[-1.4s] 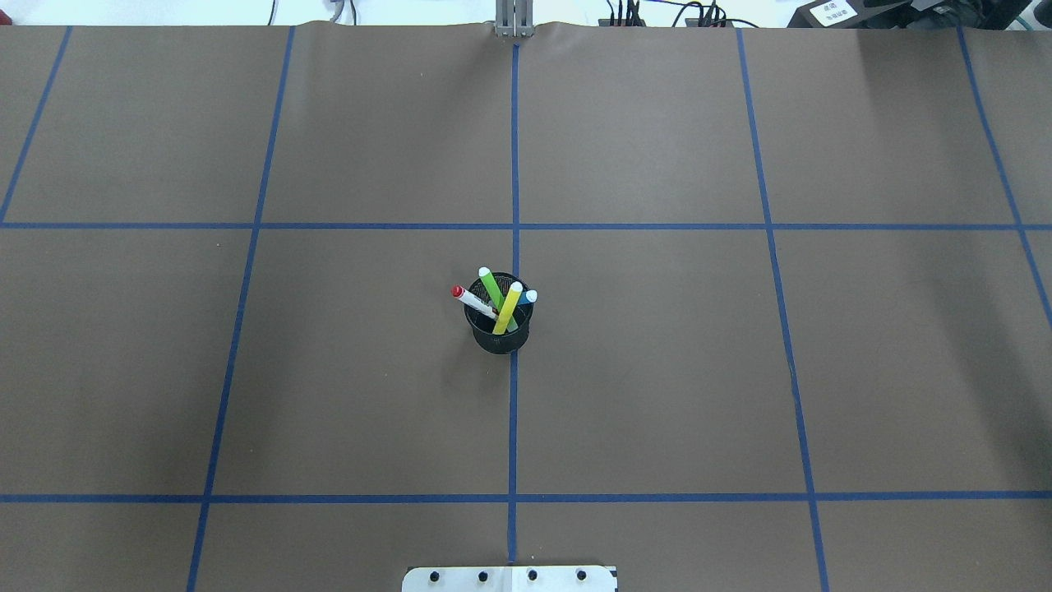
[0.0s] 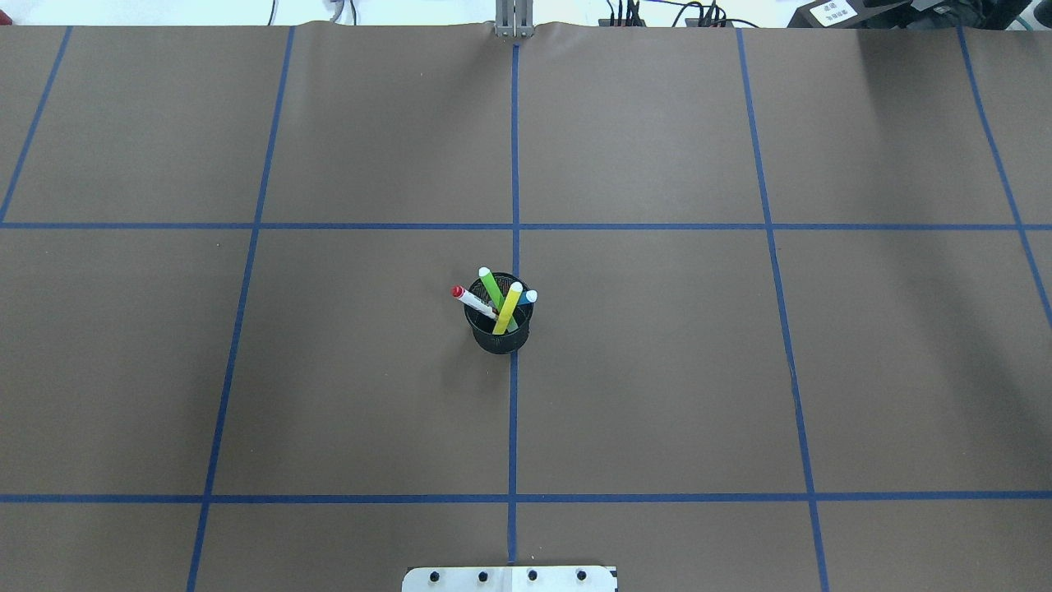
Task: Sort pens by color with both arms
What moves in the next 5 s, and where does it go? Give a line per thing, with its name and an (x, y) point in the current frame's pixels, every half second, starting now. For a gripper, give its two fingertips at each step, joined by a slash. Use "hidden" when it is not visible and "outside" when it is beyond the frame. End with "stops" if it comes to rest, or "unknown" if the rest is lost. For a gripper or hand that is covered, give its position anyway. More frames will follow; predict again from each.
robot's right gripper: outside outside (988, 112)/(1044, 89) (858, 115)/(914, 96) (749, 164)/(808, 151) (666, 212)/(729, 197) (574, 260)/(639, 246) (525, 281)/(576, 271) (514, 272)/(555, 264) (521, 273)/(561, 264) (513, 294)/(553, 285)

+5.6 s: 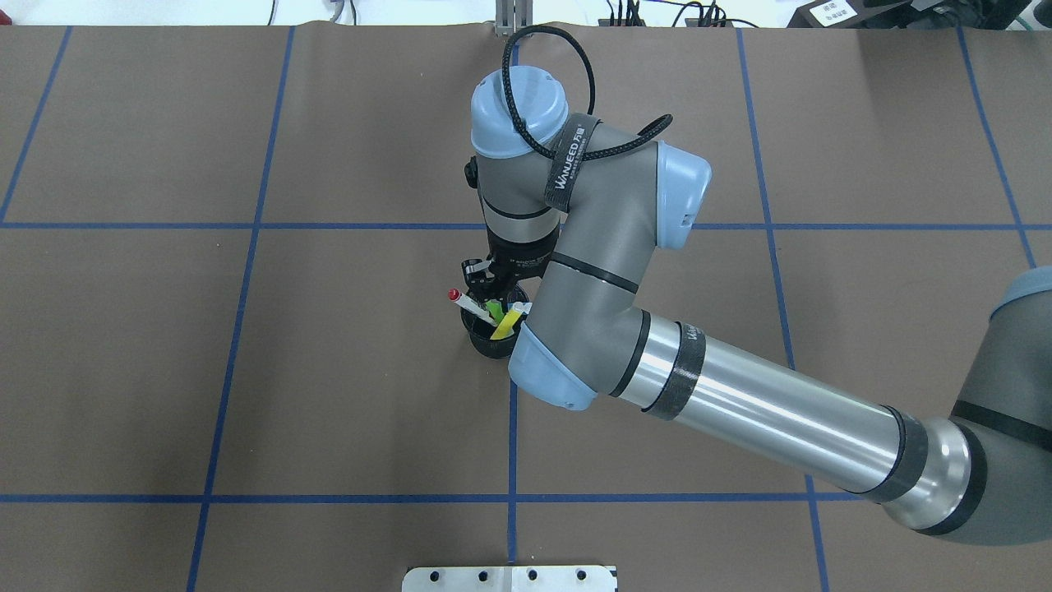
robot's right gripper: (506, 306)/(548, 296) (509, 314)/(541, 307) (512, 318)/(536, 312) (514, 313)/(538, 307) (513, 288)/(557, 283) (497, 277)/(540, 279) (507, 282)/(544, 284) (509, 294)/(540, 295) (513, 298)/(528, 299) (512, 295)/(527, 295) (513, 290)/(525, 290)

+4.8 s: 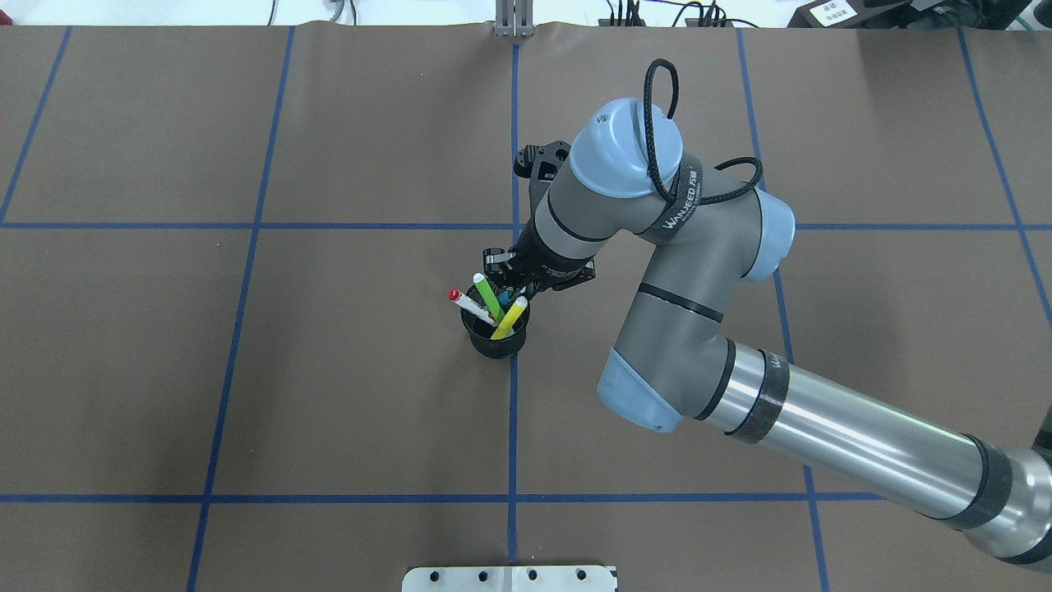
blue pen: (503, 301) (499, 293) (496, 279) (519, 233) (564, 173) hidden hidden hidden hidden hidden hidden
robot's right gripper: (512, 293)/(525, 293) (511, 283)/(523, 284) (508, 270)/(523, 271) (525, 224)/(540, 226) (575, 169)/(590, 170) (621, 108)/(635, 109) (635, 86)/(647, 88) (658, 104)/(670, 106) (654, 138)/(665, 140) (642, 151)/(670, 155) (616, 142)/(676, 150)

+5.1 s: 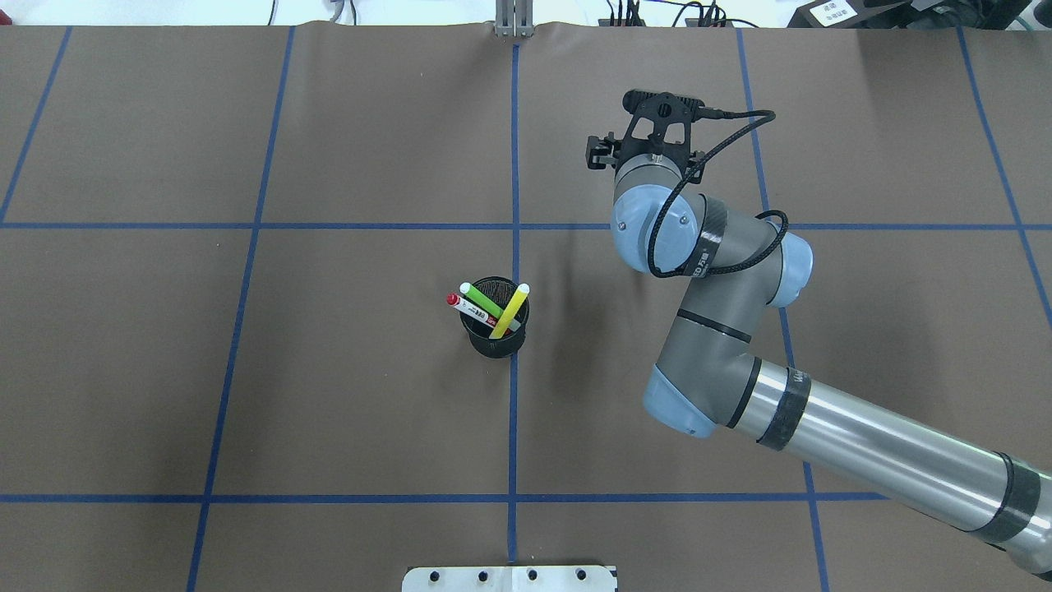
robot's left gripper: outside outside outside (32, 84)/(83, 114) (211, 130)/(264, 163) (320, 121)/(380, 159) (395, 132)/(454, 181) (418, 187)/(466, 244) (427, 227)/(465, 283) (439, 257)/(475, 313) (436, 263)/(468, 315)
robot's right gripper: (614, 140)/(675, 148) (622, 130)/(687, 136) (669, 112)/(742, 114) (734, 89)/(811, 89) (803, 93)/(881, 92) (825, 107)/(903, 107) (827, 110)/(905, 110) (831, 113)/(909, 113) (834, 116)/(912, 116) (839, 121)/(916, 121) (841, 123)/(918, 123)

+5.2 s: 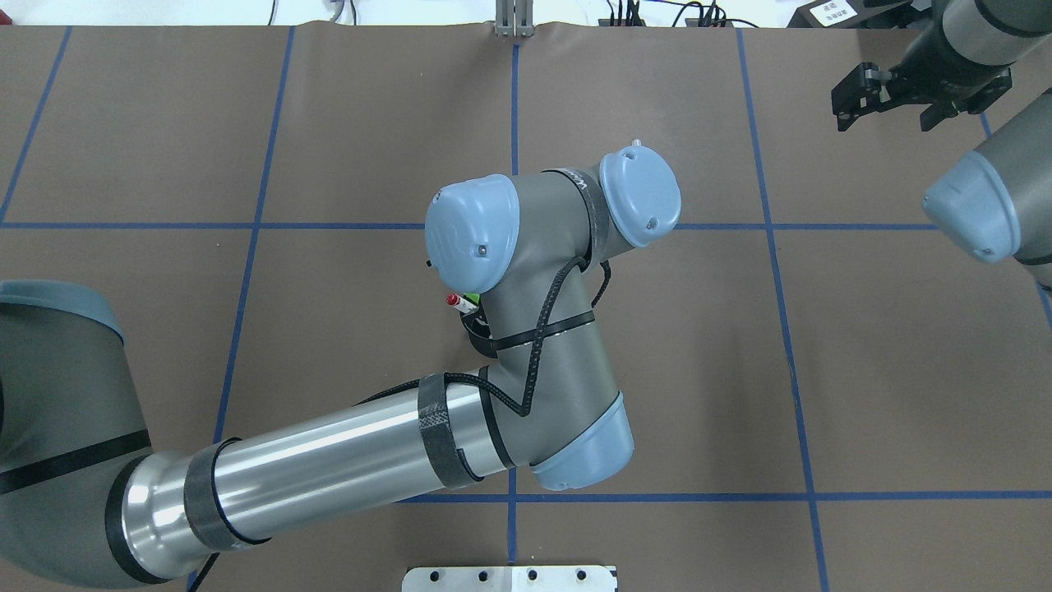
red and white marker: (480, 316) (480, 316) (479, 314) (478, 312) (478, 309) hidden hidden hidden hidden (503, 184) hidden
black mesh pen cup: (495, 317) (495, 317) (495, 317) (495, 317) (495, 317) (495, 305) (495, 289) hidden hidden hidden hidden
robot's left gripper: (435, 262)/(466, 313) (435, 262)/(465, 312) (442, 267)/(468, 311) (442, 272)/(464, 308) (443, 273)/(464, 308) (446, 278)/(461, 303) (449, 286)/(456, 299) (445, 286)/(452, 298) (435, 267)/(443, 282) (439, 195)/(450, 208) (498, 181)/(511, 189)
robot's right gripper: (842, 125)/(919, 124) (844, 128)/(920, 127) (844, 130)/(921, 128) (845, 129)/(922, 128) (845, 129)/(921, 127) (845, 129)/(922, 127) (847, 127)/(924, 126) (847, 127)/(924, 125) (848, 126)/(925, 124) (869, 114)/(946, 112) (894, 113)/(972, 109)

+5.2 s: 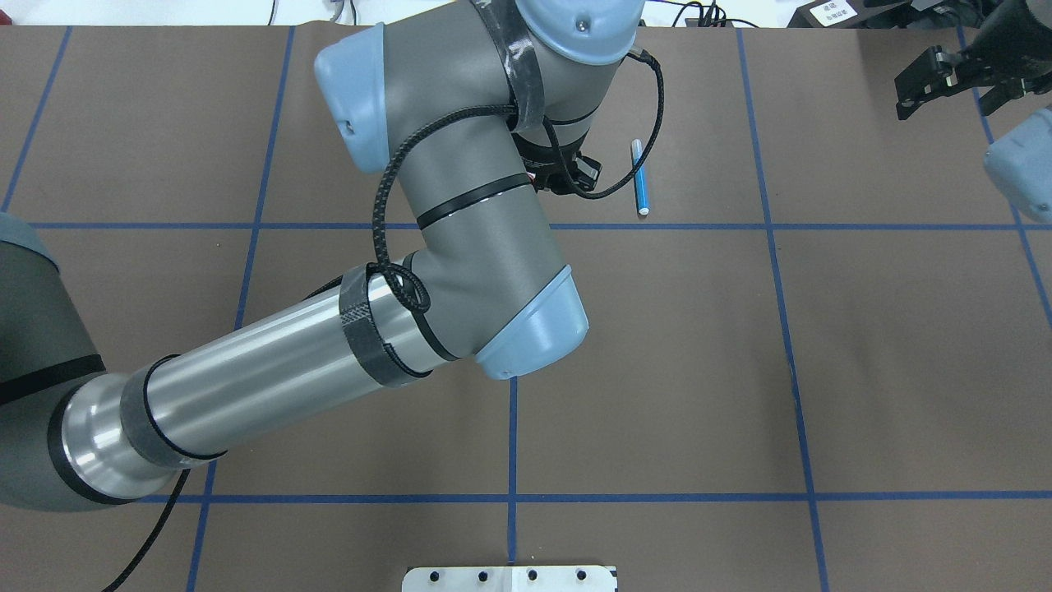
robot's left gripper: (520, 182)/(534, 188) (557, 177)/(570, 177) (576, 154)/(589, 154) (588, 167)/(600, 166) (590, 184)/(605, 183) (584, 184)/(626, 185) (597, 175)/(661, 178) (593, 167)/(663, 178) (509, 139)/(578, 161) (409, 124)/(475, 159) (319, 97)/(382, 141)
robot's right gripper: (903, 114)/(980, 109) (924, 117)/(1001, 111) (927, 116)/(1004, 110) (929, 117)/(1005, 111) (929, 119)/(1005, 113) (929, 118)/(1005, 112) (926, 115)/(1002, 109) (916, 105)/(991, 98) (858, 89)/(929, 77) (776, 110)/(845, 104) (660, 139)/(733, 144)

